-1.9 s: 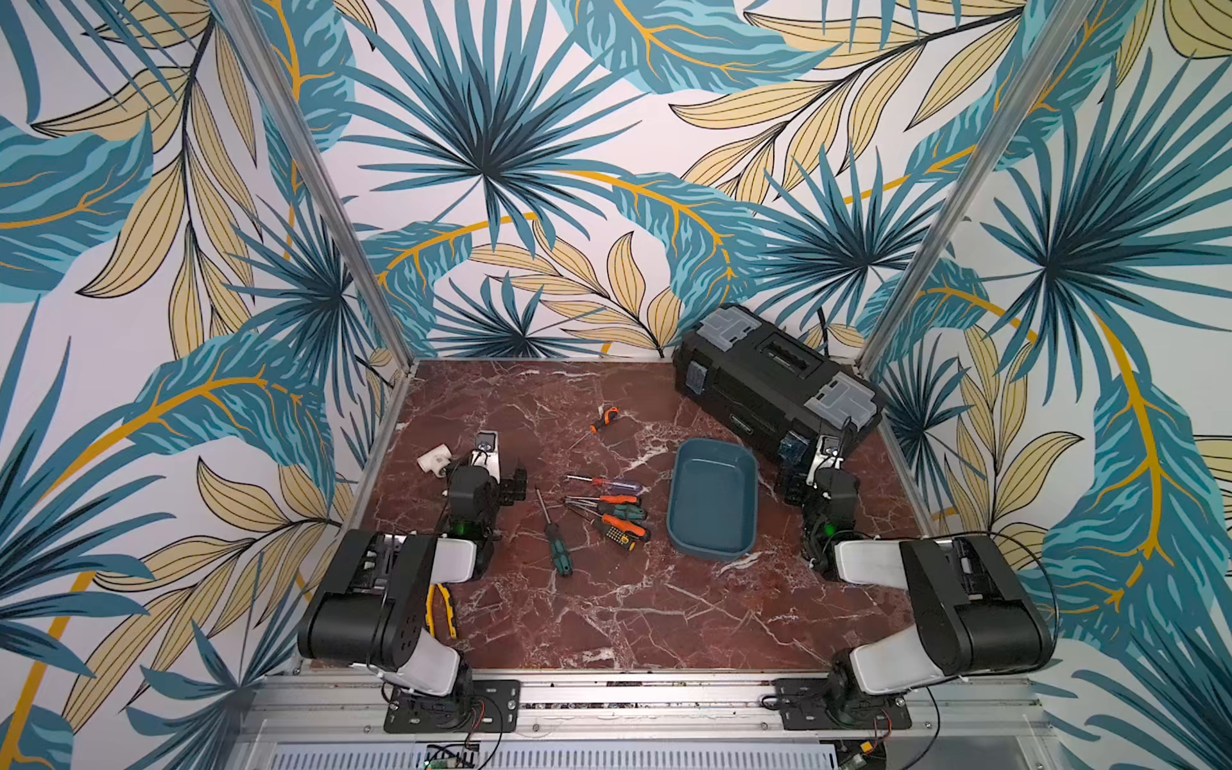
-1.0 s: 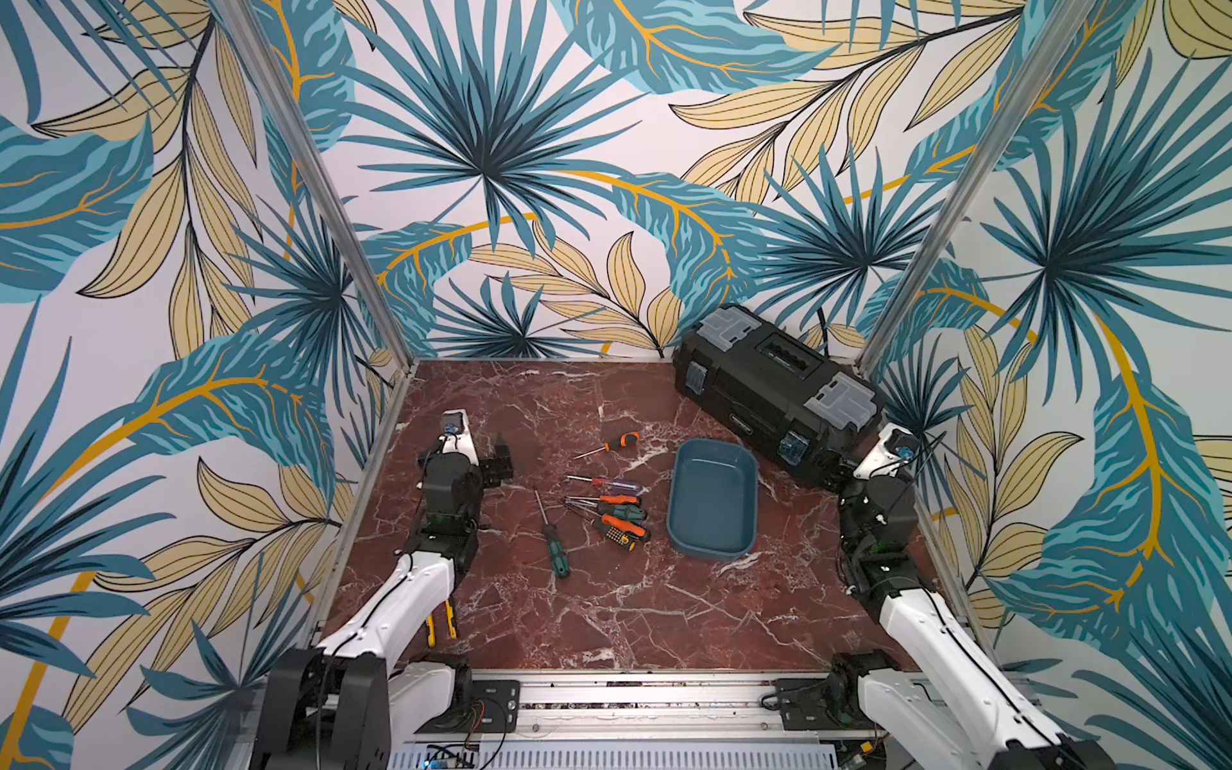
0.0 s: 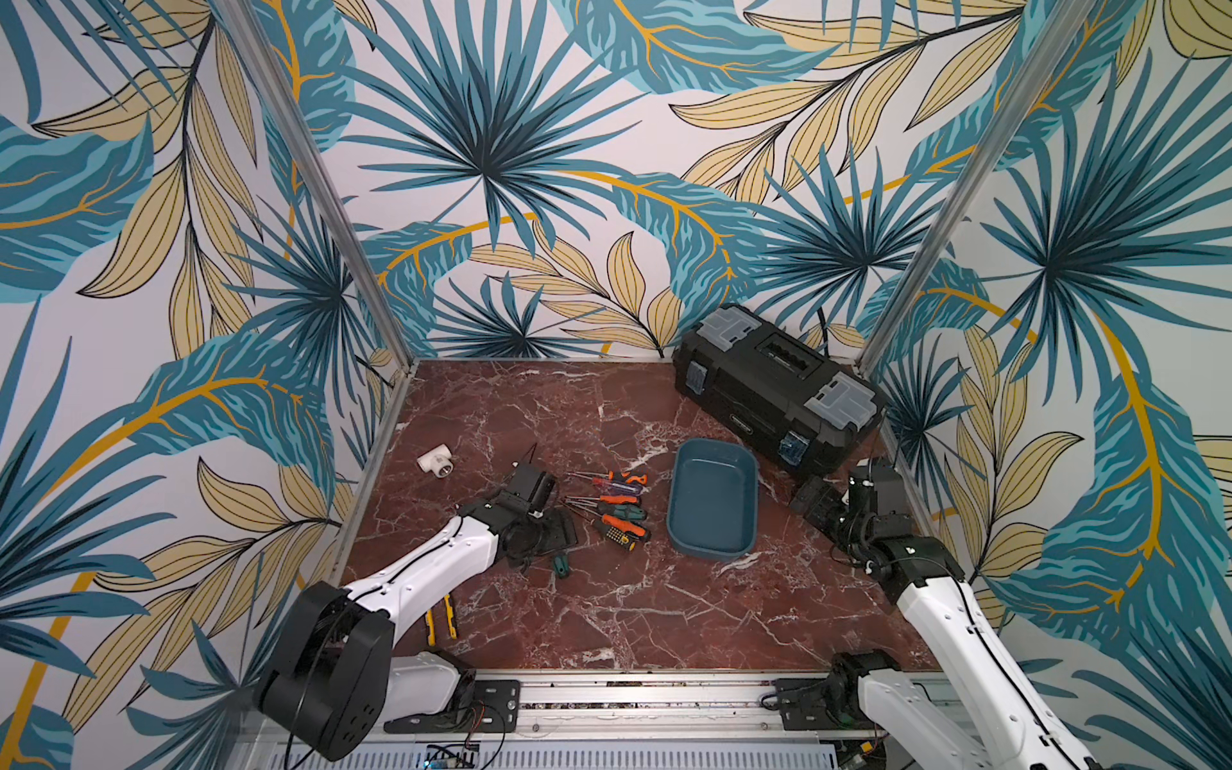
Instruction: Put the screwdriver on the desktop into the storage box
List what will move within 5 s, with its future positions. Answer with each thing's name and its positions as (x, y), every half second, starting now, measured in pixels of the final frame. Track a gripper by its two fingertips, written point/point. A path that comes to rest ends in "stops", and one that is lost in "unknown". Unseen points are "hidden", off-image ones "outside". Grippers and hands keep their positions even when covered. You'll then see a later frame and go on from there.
long green screwdriver: (554, 541) (559, 534) (570, 521) (674, 483) (706, 504) stops
left gripper: (545, 556)/(572, 547) (550, 542)/(572, 537) (560, 528)/(580, 526) (667, 493)/(686, 492) (699, 512)/(716, 516) (697, 514)/(725, 518) (654, 519)/(682, 519) (545, 532)/(566, 526) (502, 563)/(523, 555) (497, 571)/(518, 564) (497, 573)/(518, 566)
right gripper: (807, 483)/(793, 506) (810, 485)/(797, 508) (813, 485)/(800, 508) (814, 485)/(800, 509) (822, 487)/(808, 510) (825, 482)/(810, 505) (784, 482)/(776, 502) (670, 499)/(681, 510) (608, 505)/(628, 518) stops

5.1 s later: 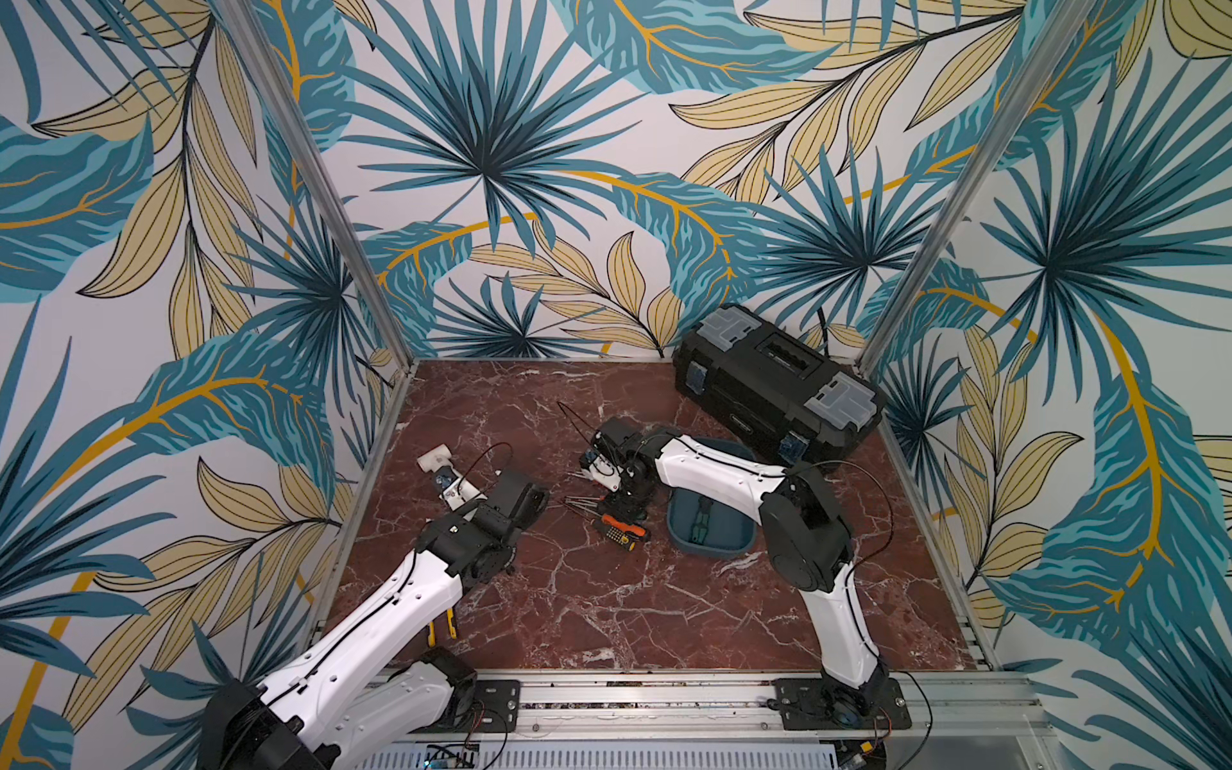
green and black screwdriver: (616, 508) (614, 503) (616, 490) (675, 504) (695, 508) (689, 508) (688, 508) (687, 508) (687, 508) (687, 508) hidden
yellow and black screwdriver: (612, 531) (612, 531) (612, 531) (612, 531) (612, 531) (612, 531) (612, 531) (610, 535) (622, 533) (660, 520) (695, 516)
left gripper: (497, 574)/(518, 566) (497, 574)/(518, 566) (497, 575)/(518, 568) (509, 565)/(530, 558) (522, 554)/(543, 549) (550, 554)/(571, 543) (581, 554)/(605, 537) (596, 552)/(620, 538) (614, 543)/(631, 535) (652, 528)/(669, 522) (689, 527)/(708, 527)
right gripper: (610, 512)/(629, 518) (612, 512)/(628, 511) (616, 501)/(631, 499) (673, 514)/(687, 516) (688, 516)/(703, 522) (680, 505)/(704, 516) (689, 504)/(711, 519) (694, 503)/(715, 518) (705, 501)/(723, 517) (730, 501)/(739, 521) (774, 511)/(776, 537)

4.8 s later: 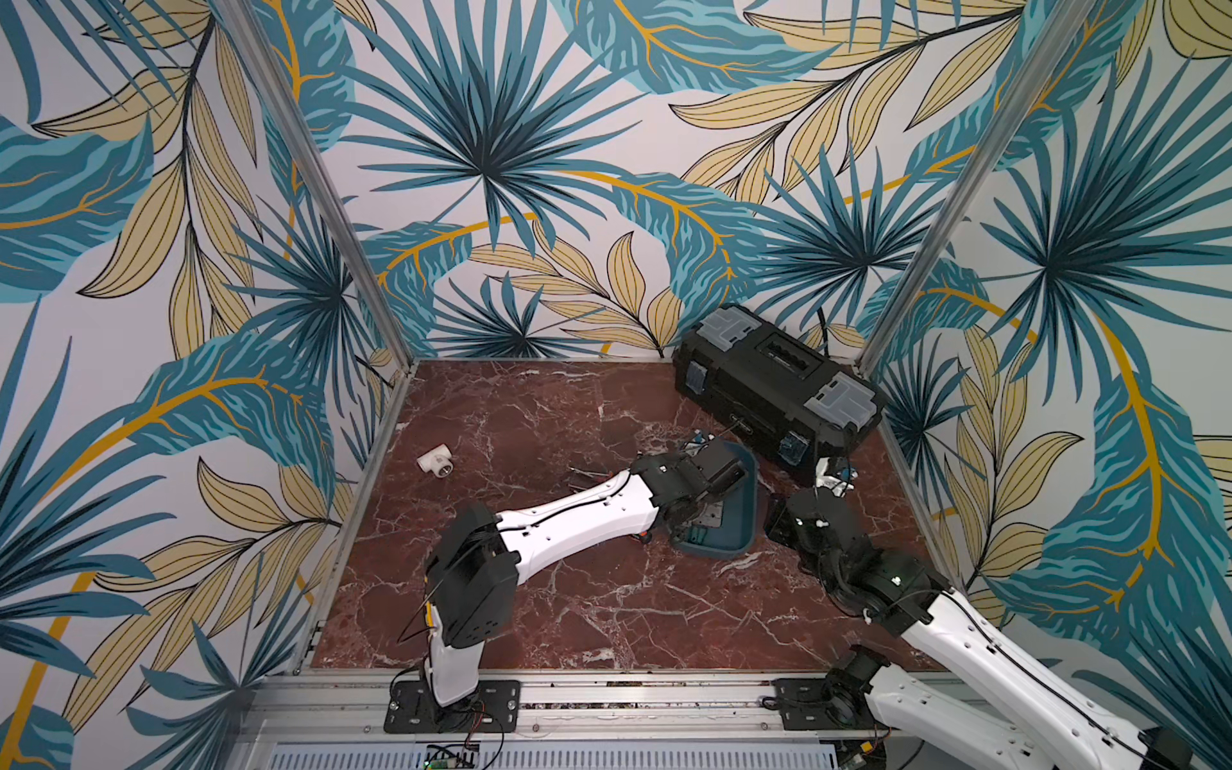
large orange screwdriver: (618, 518) (618, 518) (618, 518) (618, 518) (618, 518) (618, 518) hidden hidden hidden (728, 516) (731, 514)
left gripper: (689, 526)/(708, 524) (689, 531)/(708, 533) (685, 520)/(714, 524) (554, 544)/(578, 540) (491, 593)/(514, 585) (491, 595)/(514, 587) (491, 597)/(514, 589) (485, 597)/(508, 590) (481, 595)/(504, 589) (504, 578)/(527, 570) (516, 566)/(539, 560)
right gripper: (770, 508)/(772, 533) (783, 518)/(783, 545) (782, 516)/(782, 543) (676, 498)/(690, 517) (620, 508)/(641, 522) (613, 530)/(636, 540) (610, 541)/(628, 545) (632, 535)/(648, 541) (662, 529)/(678, 536) (716, 527)/(734, 525) (715, 524)/(742, 520)

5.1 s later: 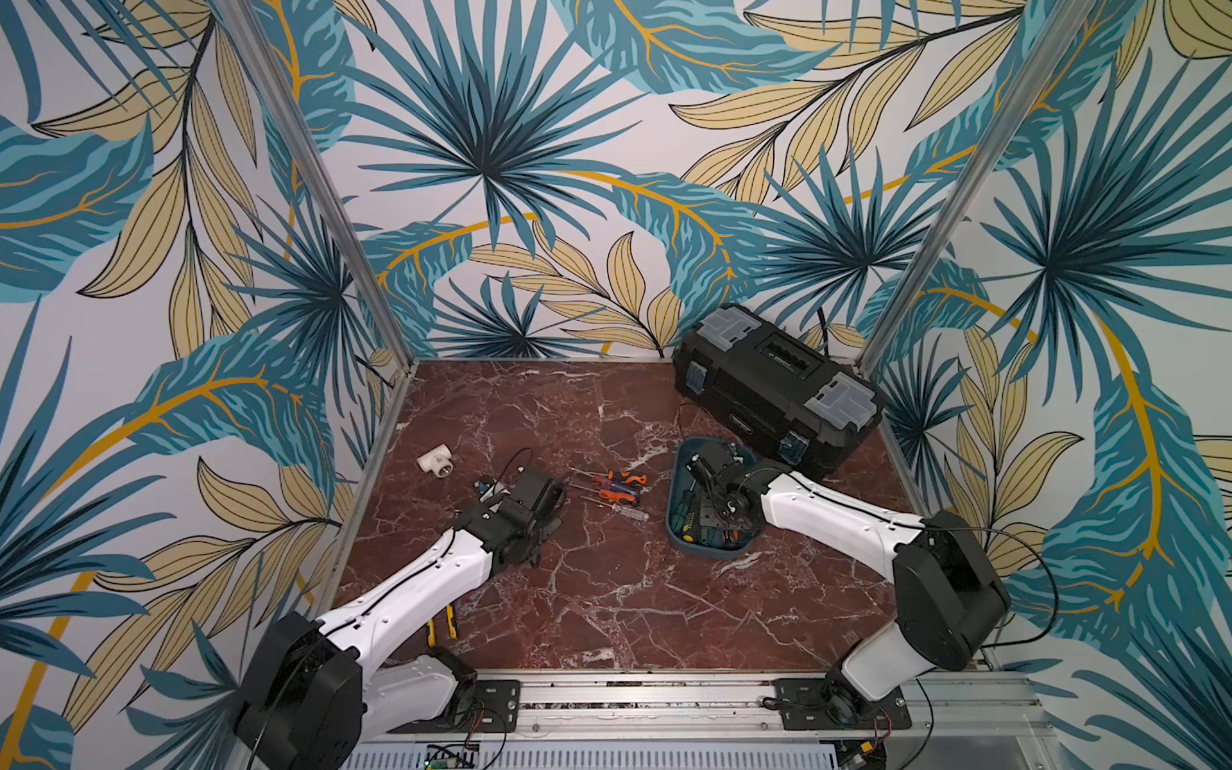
clear-handled screwdriver: (620, 508) (620, 508) hidden hidden hidden hidden (693, 508) stops
left gripper: (518, 564)/(541, 558) (608, 539)/(631, 529) (621, 532)/(641, 518) (626, 531)/(645, 516) (620, 537)/(637, 526) (627, 541)/(643, 535) (669, 522)/(685, 521) (691, 524)/(708, 526) (686, 515)/(710, 520) (615, 521)/(639, 518) (531, 555)/(553, 547)
right gripper: (714, 524)/(743, 520) (733, 504)/(757, 516) (742, 504)/(764, 520) (745, 504)/(766, 522) (741, 504)/(762, 522) (745, 504)/(764, 522) (756, 503)/(768, 523) (772, 512)/(780, 535) (776, 513)/(784, 537) (743, 508)/(760, 524) (659, 491)/(680, 501)

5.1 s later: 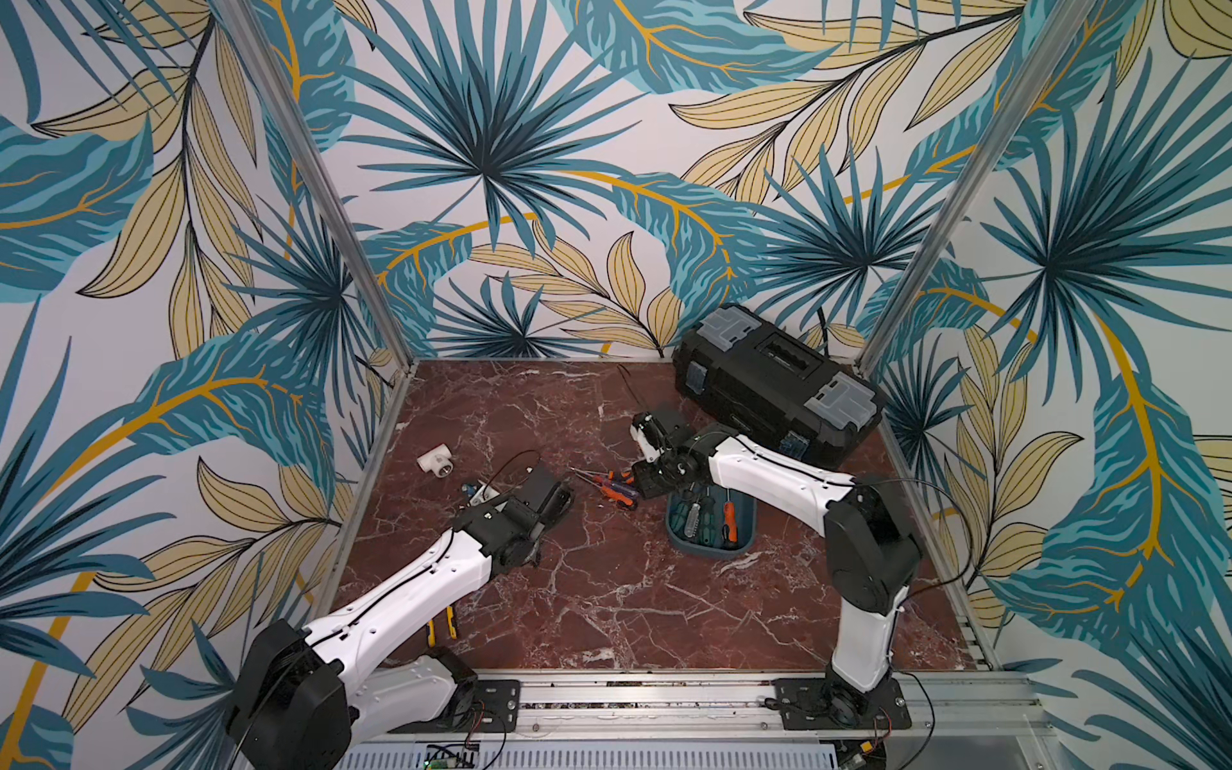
slim orange screwdriver: (612, 495) (612, 495) hidden hidden hidden (718, 518) stops
right gripper: (639, 487)/(658, 497) (610, 497)/(631, 506) (604, 508)/(624, 514) (591, 527)/(606, 533) (647, 520)/(662, 526) (710, 526)/(726, 529) (710, 524)/(733, 526) (638, 493)/(658, 502) (617, 487)/(638, 495) (613, 497)/(633, 503) (609, 509)/(623, 513)

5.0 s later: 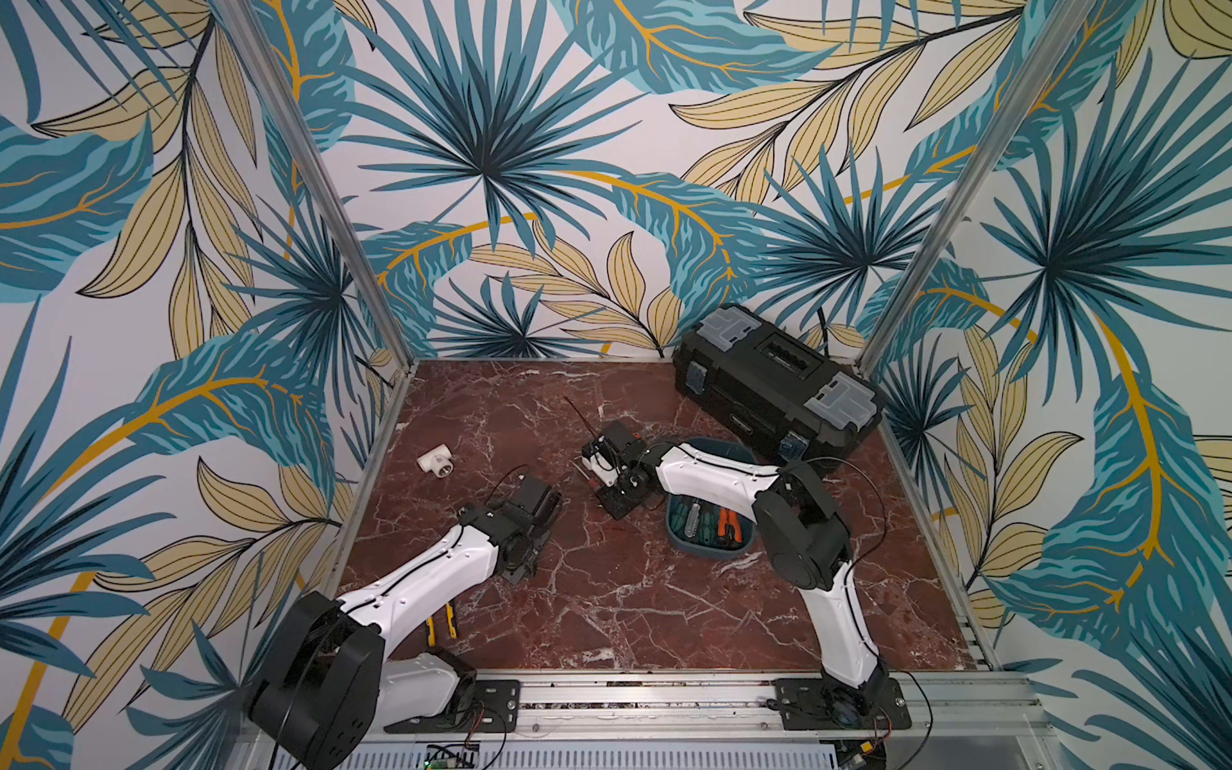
short orange and black screwdriver: hidden (614, 454) (621, 463) (622, 470) hidden (619, 514) (610, 522) (608, 518) (662, 493) (689, 524) (692, 525)
left gripper: (514, 574)/(537, 566) (514, 573)/(537, 565) (516, 574)/(539, 566) (539, 559)/(563, 551) (588, 528)/(614, 519) (602, 519)/(631, 511) (597, 529)/(619, 518) (597, 527)/(616, 518) (653, 498)/(672, 495) (679, 524)/(699, 520) (677, 524)/(705, 520)
right gripper: (608, 510)/(622, 514) (661, 512)/(676, 516) (697, 526)/(716, 530) (702, 522)/(726, 530) (721, 513)/(745, 527) (730, 514)/(753, 529) (730, 514)/(753, 530) (732, 518)/(755, 533) (742, 514)/(759, 532) (760, 518)/(772, 539) (760, 519)/(772, 540)

